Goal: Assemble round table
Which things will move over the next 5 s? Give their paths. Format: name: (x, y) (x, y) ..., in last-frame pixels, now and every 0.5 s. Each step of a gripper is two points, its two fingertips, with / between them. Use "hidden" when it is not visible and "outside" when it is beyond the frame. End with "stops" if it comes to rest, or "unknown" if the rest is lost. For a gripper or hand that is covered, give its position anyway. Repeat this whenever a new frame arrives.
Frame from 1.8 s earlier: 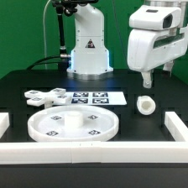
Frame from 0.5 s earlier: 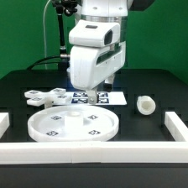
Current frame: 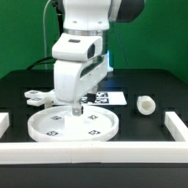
white round tabletop: (73, 124) (73, 124) (73, 124) (73, 125) (88, 126) (110, 126) (120, 128) (124, 129) stops
gripper: (78, 114)/(89, 103) (65, 124)/(77, 112) (65, 128)/(77, 115) (67, 125)/(75, 117) (79, 126)/(86, 117) (103, 128)/(109, 119) (116, 130)/(120, 122) (120, 131)/(125, 122) (119, 130)/(126, 118) (116, 99)/(127, 91) (120, 90)/(137, 84)

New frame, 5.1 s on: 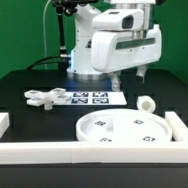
white cylindrical table leg: (146, 105) (146, 105) (146, 105) (146, 105) (146, 105) (146, 105) (146, 105) (146, 105) (146, 105) (146, 99) (146, 80)
gripper: (120, 90)/(137, 84) (117, 91)/(144, 89) (120, 93)/(149, 92) (127, 94)/(155, 94) (127, 96)/(154, 96) (131, 95)/(159, 94) (133, 101)/(160, 100) (131, 107)/(157, 106) (137, 108)/(153, 107) (137, 103)/(153, 102) (138, 84)/(155, 81)

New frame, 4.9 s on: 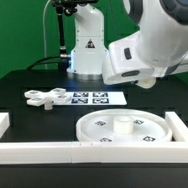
white cylindrical table leg: (146, 79) (146, 82) (144, 81) (141, 81) (133, 87) (127, 91) (127, 95) (127, 97) stops
gripper: (137, 82)/(154, 79) (139, 88)/(157, 85) (137, 72)/(157, 68) (132, 73)/(152, 70) (120, 76)/(140, 74) (117, 79)/(136, 78) (118, 84)/(137, 83) (118, 85)/(137, 84) (118, 85)/(137, 84) (118, 85)/(137, 84) (119, 85)/(138, 84)

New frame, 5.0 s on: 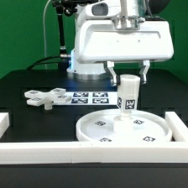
white cylindrical table leg: (128, 97) (128, 96) (128, 96) (126, 97) (126, 101) (126, 102) stops
gripper: (119, 85)/(138, 84) (119, 85)/(138, 84) (119, 84)/(138, 83) (116, 85)/(135, 84) (118, 89)/(136, 88) (117, 92)/(136, 91) (113, 92)/(140, 91) (108, 81)/(139, 80) (109, 80)/(139, 79) (112, 89)/(141, 85) (111, 94)/(140, 88)

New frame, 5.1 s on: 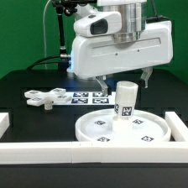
gripper: (110, 95)/(139, 89) (113, 95)/(138, 89) (116, 94)/(135, 90) (114, 92)/(134, 92) (117, 91)/(132, 93) (126, 90)/(134, 94) (127, 89)/(135, 95) (120, 90)/(138, 94) (114, 92)/(142, 93) (114, 91)/(146, 90) (115, 94)/(144, 90)

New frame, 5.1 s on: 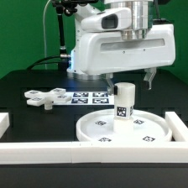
gripper: (116, 94)/(143, 90) (125, 94)/(141, 89) (129, 96)/(131, 89) (132, 99)/(120, 92) (130, 101)/(118, 94) (125, 100)/(119, 95) (119, 100)/(125, 94) (118, 99)/(129, 95) (113, 99)/(132, 97) (114, 99)/(134, 98) (114, 98)/(132, 100)

